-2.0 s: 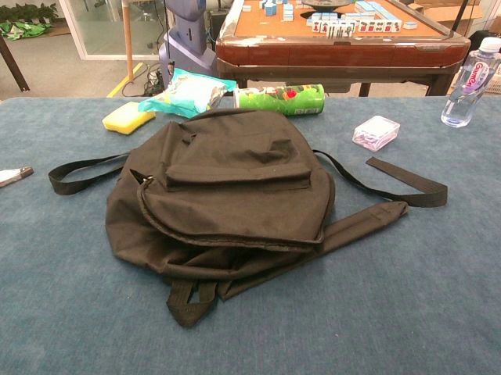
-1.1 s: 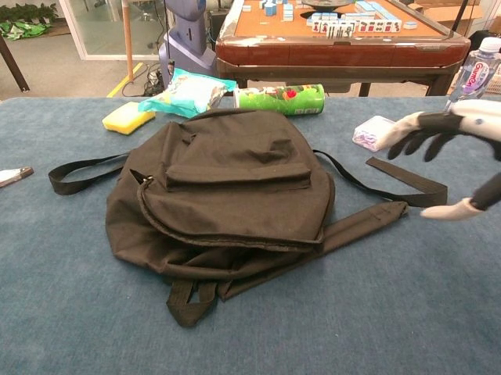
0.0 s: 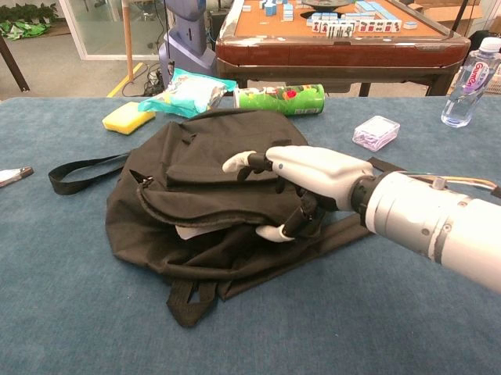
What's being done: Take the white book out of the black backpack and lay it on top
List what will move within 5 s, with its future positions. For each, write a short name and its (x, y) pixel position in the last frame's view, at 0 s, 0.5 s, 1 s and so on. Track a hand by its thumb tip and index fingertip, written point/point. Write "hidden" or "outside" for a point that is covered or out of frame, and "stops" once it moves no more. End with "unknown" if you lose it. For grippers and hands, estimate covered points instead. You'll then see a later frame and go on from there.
black backpack: (221, 198) (221, 198) (221, 196) (223, 186) (224, 181) stops
left robot hand: outside outside outside (56, 113)/(78, 58) (195, 171)/(222, 122) (229, 199)/(253, 158) (229, 231)/(268, 172) (220, 233)/(259, 165) (222, 208)/(256, 130) (247, 236)/(283, 166) (255, 246)/(297, 199)
right robot hand: (257, 230)/(223, 169) (261, 177)/(246, 157) (272, 120)/(266, 105) (280, 94)/(276, 83) (274, 80)/(270, 69) (271, 77)/(267, 66) (287, 77)/(283, 66) (292, 87)/(289, 76) (289, 86)/(286, 75) (296, 88)/(294, 77) (298, 88)/(296, 78)

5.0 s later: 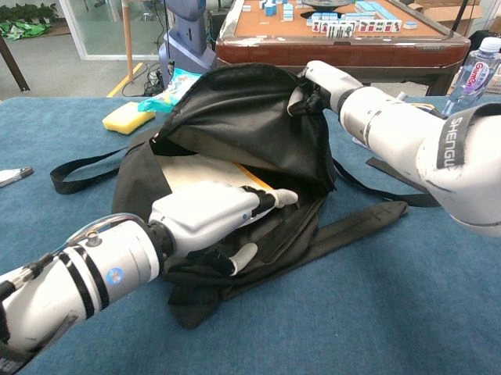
black backpack: (225, 180) (225, 180) (225, 180) (225, 181) (225, 181) (225, 179) (224, 177) (223, 180) (222, 186) (220, 199) (220, 199)
white book with yellow spine: (217, 194) (217, 194) (217, 194) (217, 194) (214, 185) (208, 166) (196, 143) (160, 100) (102, 55) (71, 61) (98, 89)
left robot hand: (255, 246)/(297, 199) (245, 244)/(283, 171) (242, 242)/(276, 162) (238, 242)/(270, 166) (231, 224)/(256, 167) (221, 183)/(235, 157) (199, 134)/(205, 120) (128, 52)/(134, 37) (34, 0)/(47, 0) (31, 3)/(38, 0) (83, 25)/(87, 10)
right robot hand: (298, 88)/(296, 78) (299, 89)/(296, 78) (300, 90)/(298, 79) (301, 91)/(299, 80) (301, 91)/(299, 80) (301, 87)/(299, 77) (303, 84)/(301, 74) (303, 92)/(301, 81) (299, 107)/(297, 95) (274, 153)/(265, 125) (276, 189)/(253, 104)

